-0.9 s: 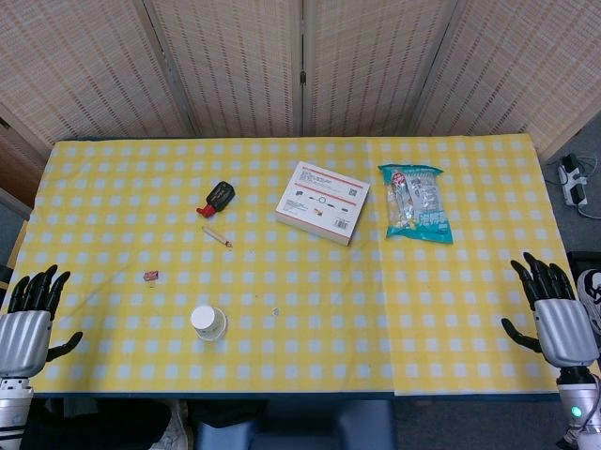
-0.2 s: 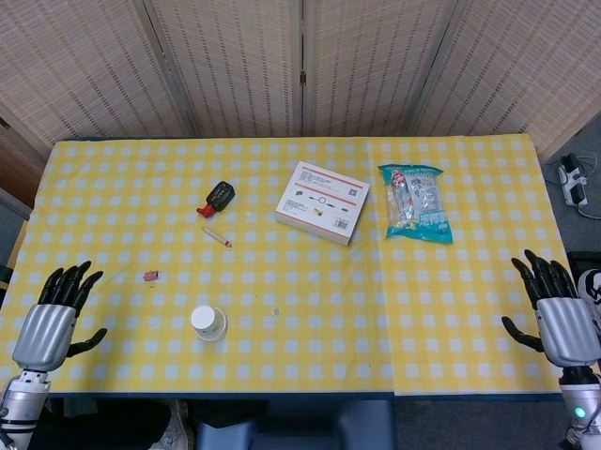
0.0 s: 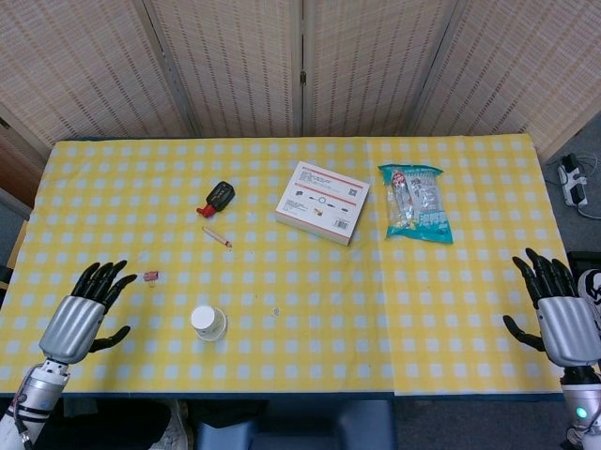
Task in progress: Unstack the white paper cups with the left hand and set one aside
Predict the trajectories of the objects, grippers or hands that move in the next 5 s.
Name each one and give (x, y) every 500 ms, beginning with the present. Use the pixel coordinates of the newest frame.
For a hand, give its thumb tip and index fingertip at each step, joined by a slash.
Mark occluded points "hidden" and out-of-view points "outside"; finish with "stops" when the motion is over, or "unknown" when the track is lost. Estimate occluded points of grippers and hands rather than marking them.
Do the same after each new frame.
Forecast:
white paper cup: (208, 323) (208, 323) (208, 323) (208, 323) (208, 323) (208, 320) (196, 309) (171, 299) (170, 323) (176, 322) (176, 322)
left robot hand: (129, 327)/(136, 276) (177, 335)/(201, 295) (190, 336)/(217, 299) (196, 334)/(220, 303) (197, 330)/(217, 307) (195, 327)/(215, 305) (184, 319)/(203, 296) (156, 312)/(175, 287) (159, 333)/(177, 309) (165, 330)/(182, 307) (166, 333)/(186, 302)

